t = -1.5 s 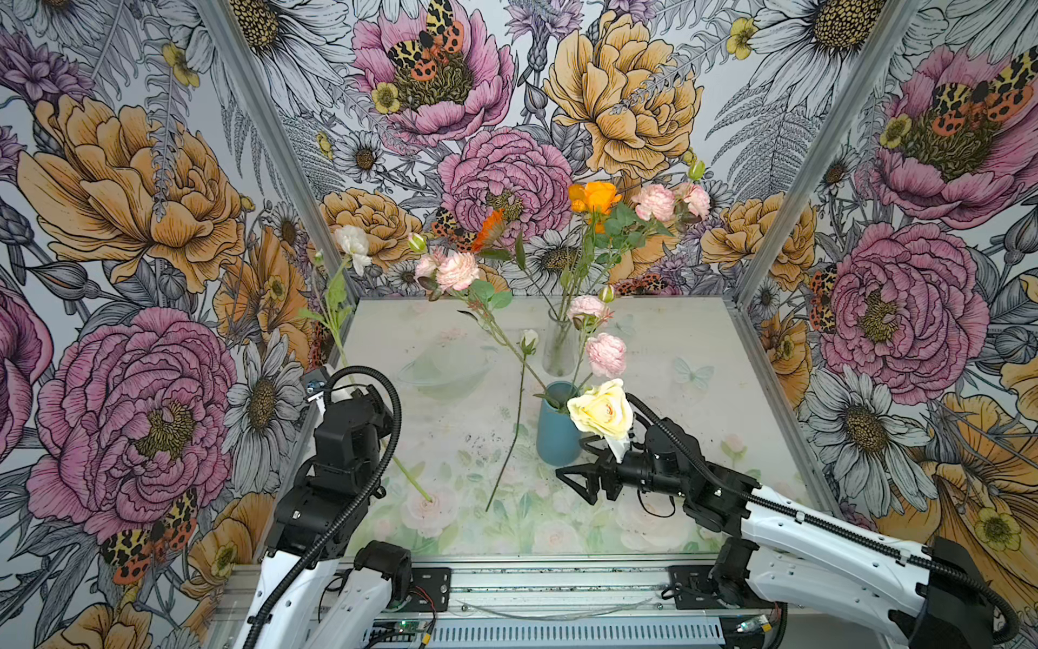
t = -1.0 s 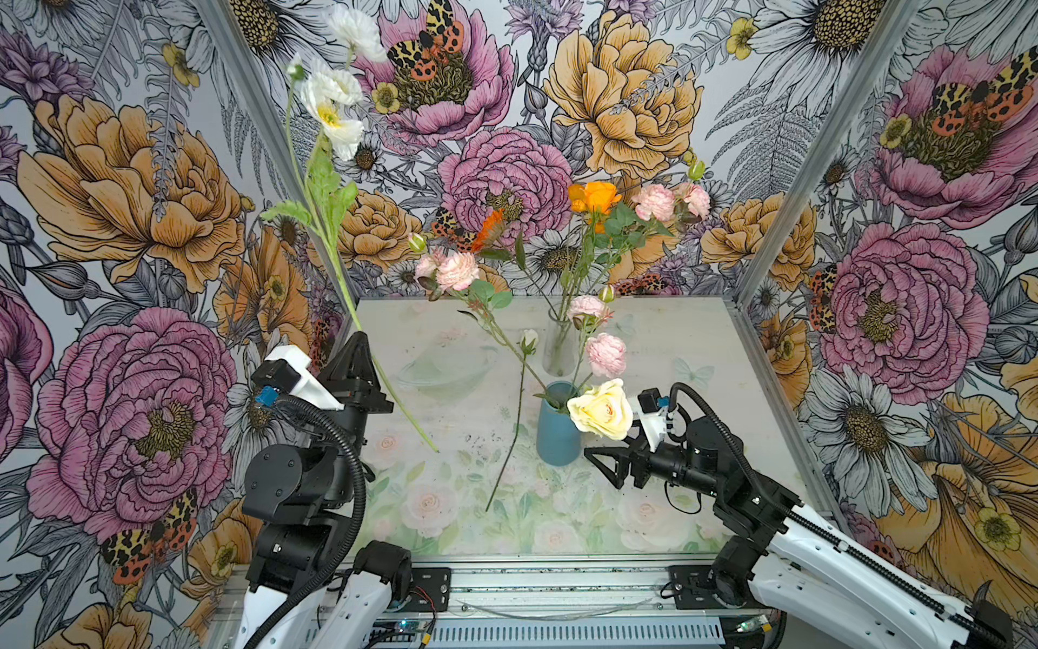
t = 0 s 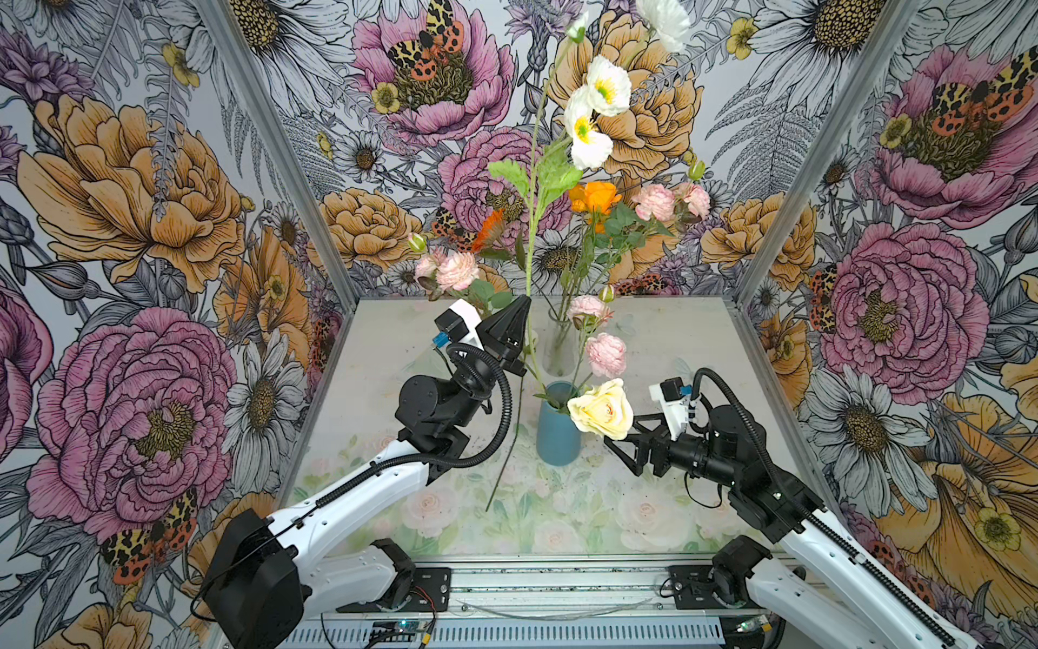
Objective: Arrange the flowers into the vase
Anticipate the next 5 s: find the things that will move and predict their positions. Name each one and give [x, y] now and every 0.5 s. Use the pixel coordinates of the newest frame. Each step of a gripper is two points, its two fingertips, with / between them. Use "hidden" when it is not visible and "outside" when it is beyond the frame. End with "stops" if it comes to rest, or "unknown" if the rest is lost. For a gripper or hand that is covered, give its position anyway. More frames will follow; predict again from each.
white poppy stem with green leaves: [560, 175] [583, 196] [607, 217] [603, 213] [618, 268] [628, 303] [629, 325] [626, 328] [621, 331] [615, 310] [615, 309]
yellow rose: [592, 414] [592, 414] [592, 414] [592, 414] [597, 412] [611, 406] stops
robot's left gripper: [527, 298]/[528, 298] [552, 314]/[553, 315] [552, 315]/[553, 315] [552, 306]/[553, 307] [563, 342]/[564, 343] [561, 374]/[561, 375] [564, 391]/[564, 392] [561, 395]/[562, 396] [555, 399]/[560, 403] [547, 399]/[559, 408] [465, 369]/[515, 384]

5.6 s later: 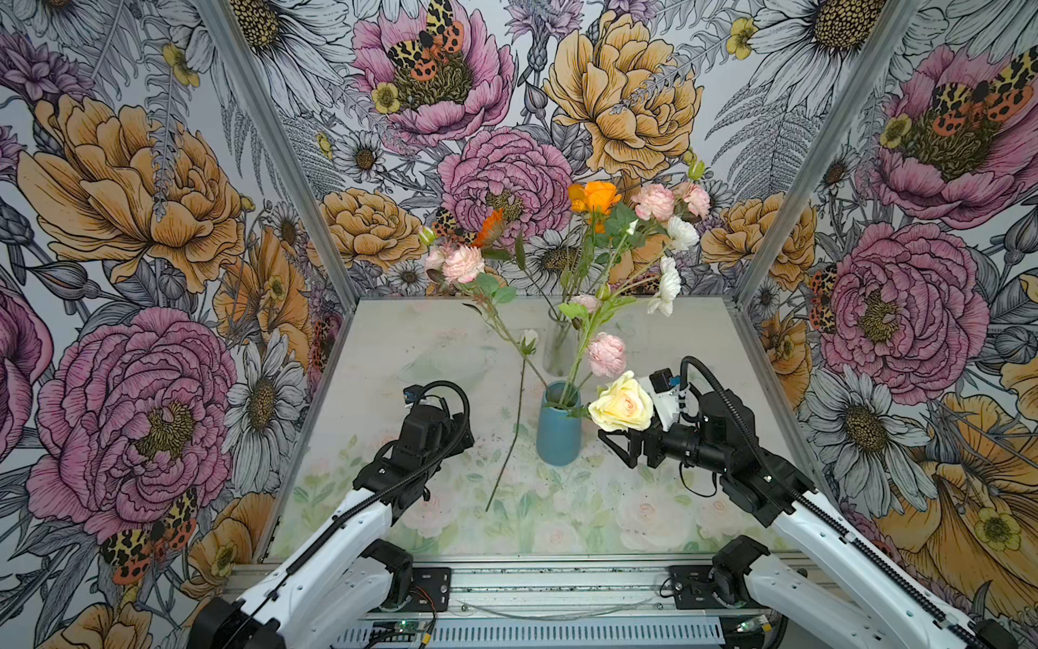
white rose: [516, 417] [516, 417] [516, 417] [515, 417] [505, 419] [474, 419] [429, 410] [403, 341] [452, 268] [504, 248] [530, 269]
robot's left gripper: [433, 431]/[468, 419] [490, 396]/[511, 391] [505, 391]/[524, 391] [512, 389]/[525, 390] [514, 391]/[515, 391] [476, 407]/[476, 407] [424, 395]/[424, 395] [378, 331]/[379, 331] [466, 289]/[467, 289] [521, 264]/[522, 264] [545, 281]/[546, 282]
robot's right gripper: [599, 433]/[625, 414] [600, 434]/[626, 415] [600, 435]/[625, 416] [600, 435]/[625, 416] [600, 435]/[625, 416] [601, 439]/[626, 420] [602, 439]/[627, 420] [601, 443]/[625, 423] [585, 486]/[600, 447] [590, 473]/[610, 433] [592, 459]/[617, 418]

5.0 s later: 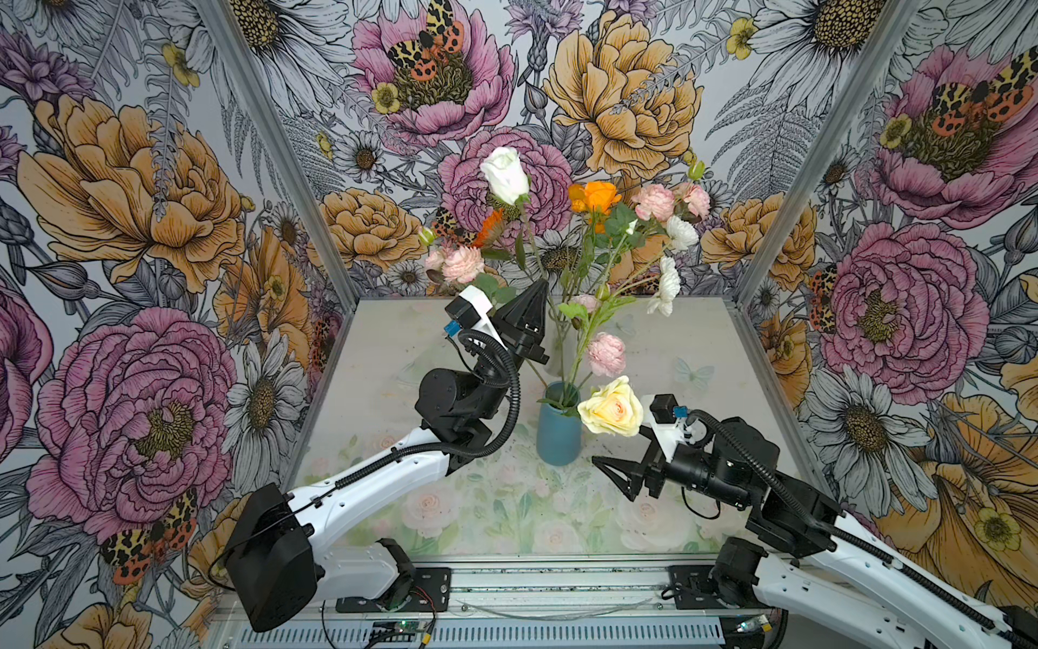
white poppy stem with green leaves: [615, 308] [615, 308] [615, 308] [615, 308] [615, 308] [615, 309] [622, 312] [623, 314] [641, 323] [697, 316] [739, 295]
white rose: [530, 269] [562, 313] [562, 350] [544, 373] [534, 400] [520, 384] [512, 371] [512, 351] [524, 370] [586, 358] [622, 310]
blue vase: [558, 425] [558, 425] [558, 425] [558, 425] [558, 425] [558, 425] [555, 424] [552, 423] [558, 423] [604, 411] [645, 386]
yellow rose: [599, 412] [601, 412] [608, 410] [611, 408] [603, 412] [593, 413] [567, 406] [555, 405] [569, 412] [594, 385] [625, 331]
pale pink flower spray: [491, 310] [491, 310] [491, 310] [491, 310] [491, 310] [492, 309] [505, 299] [512, 294] [527, 293] [574, 284] [597, 273]
pink peony stem: [592, 352] [592, 352] [592, 352] [592, 352] [592, 352] [592, 352] [592, 355] [593, 357] [605, 361] [649, 352] [688, 329]
robot's left gripper: [545, 281]/[546, 282] [567, 323]/[567, 323] [569, 361]/[570, 361] [554, 369]/[563, 375] [515, 361]/[558, 389] [508, 404]/[547, 425] [504, 411]/[543, 430] [495, 412]/[535, 429] [491, 411]/[532, 429] [496, 409]/[536, 429] [501, 407]/[541, 427]
robot's right gripper: [592, 459]/[617, 418] [592, 453]/[619, 415] [587, 453]/[614, 417] [586, 442]/[618, 412] [570, 430]/[602, 404] [555, 422]/[587, 394] [544, 411]/[575, 382] [540, 406]/[565, 381] [546, 408]/[571, 384] [595, 389]/[625, 372] [633, 357]/[666, 349]

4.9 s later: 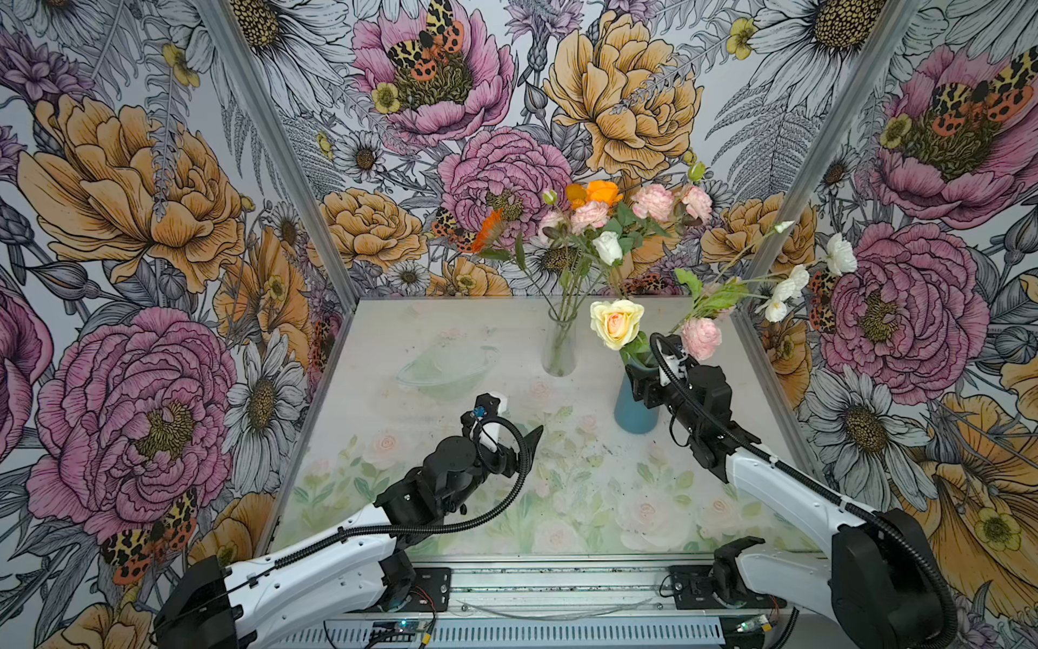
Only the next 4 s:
white poppy stem with green leaves: [738, 303] [744, 260] [769, 256] [763, 254] [750, 245] [759, 253] [756, 249] [736, 240] [748, 242]
white rose: [621, 312] [626, 302] [676, 295] [661, 295] stops
blue vase: [641, 393] [660, 362] [671, 347] stops
yellow rose: [621, 341] [642, 294] [678, 294] [677, 293] [676, 293] [683, 299] [687, 301] [699, 305] [699, 305]
pale pink flower spray: [597, 274] [597, 266] [618, 260] stops
pink peony stem: [684, 336] [701, 300] [723, 292] [720, 289] stops
robot's left gripper: [500, 408]/[541, 428] [500, 401]/[540, 420] [504, 397]/[544, 414] [504, 393]/[544, 411] [503, 393]/[543, 411] [480, 370]/[522, 384] [432, 358]/[475, 358] [381, 390]/[422, 382] [380, 380]/[420, 372]
robot's right gripper: [628, 364]/[660, 355] [649, 331]/[682, 325] [668, 316]/[700, 314] [664, 316]/[696, 313] [655, 301]/[692, 293] [666, 307]/[707, 298] [673, 364]/[714, 362] [681, 388]/[722, 394] [684, 380]/[725, 385]

